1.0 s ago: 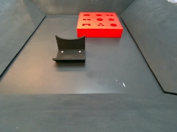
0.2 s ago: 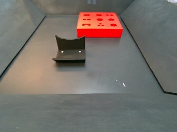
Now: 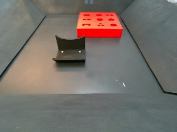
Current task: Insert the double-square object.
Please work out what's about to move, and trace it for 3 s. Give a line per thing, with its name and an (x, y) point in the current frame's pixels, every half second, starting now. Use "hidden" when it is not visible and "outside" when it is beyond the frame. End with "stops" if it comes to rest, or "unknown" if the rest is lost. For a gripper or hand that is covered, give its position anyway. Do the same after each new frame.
blue-gray double-square peg: (89, 2) (86, 3) (85, 5) (85, 7) (86, 8) (87, 9) (88, 9)

